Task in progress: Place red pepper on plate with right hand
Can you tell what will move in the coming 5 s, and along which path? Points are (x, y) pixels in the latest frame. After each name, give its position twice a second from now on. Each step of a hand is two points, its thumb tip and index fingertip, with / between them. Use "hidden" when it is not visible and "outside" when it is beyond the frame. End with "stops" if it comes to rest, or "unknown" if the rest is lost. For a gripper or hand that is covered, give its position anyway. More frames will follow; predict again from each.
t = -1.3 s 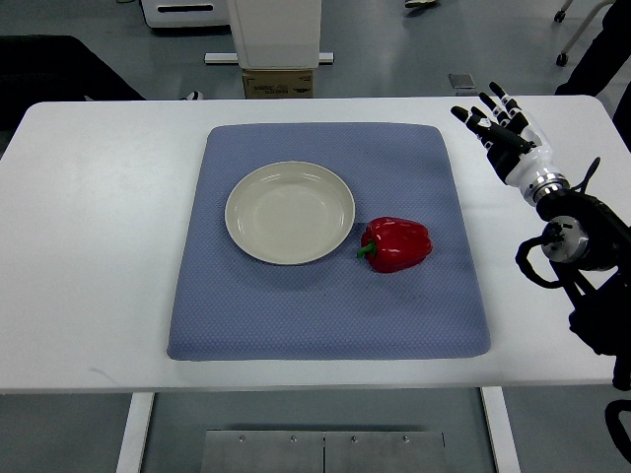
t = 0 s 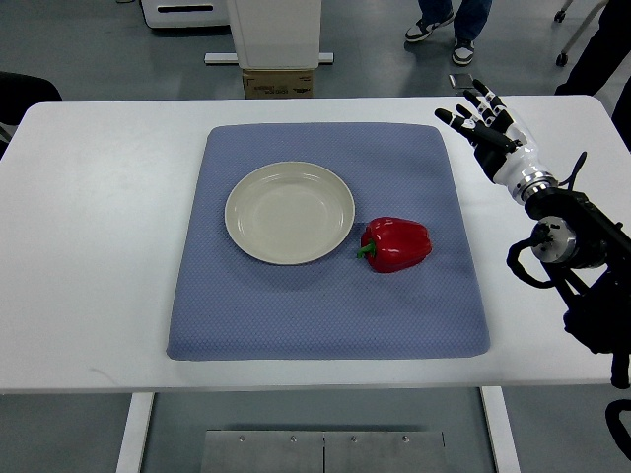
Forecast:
red bell pepper: (396, 244) (396, 244) (396, 244) (396, 244) (396, 244) (396, 244) (396, 244) (396, 244) (398, 247) (363, 233) (318, 216)
right robot hand: (438, 112)/(475, 82) (441, 114)/(479, 83) (439, 117)/(476, 82) (418, 126)/(446, 74) (412, 181)/(415, 118) (407, 236)/(384, 163) (403, 272)/(366, 194) (395, 275)/(360, 204) (392, 269)/(365, 219) (354, 252)/(332, 208) (307, 233)/(288, 189)

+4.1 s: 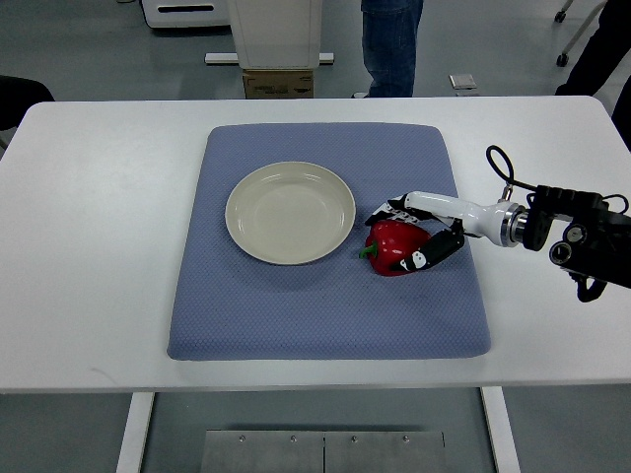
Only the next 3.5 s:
red bell pepper: (398, 247) (354, 230) (309, 212) (283, 202) (286, 205) (290, 209) stops
right robot hand: (391, 267)/(367, 223) (344, 248)/(323, 204) (297, 229)/(278, 185) (270, 216)/(255, 166) (274, 210)/(263, 146) (278, 204)/(272, 127) (339, 162)/(353, 97) (418, 109)/(455, 68)

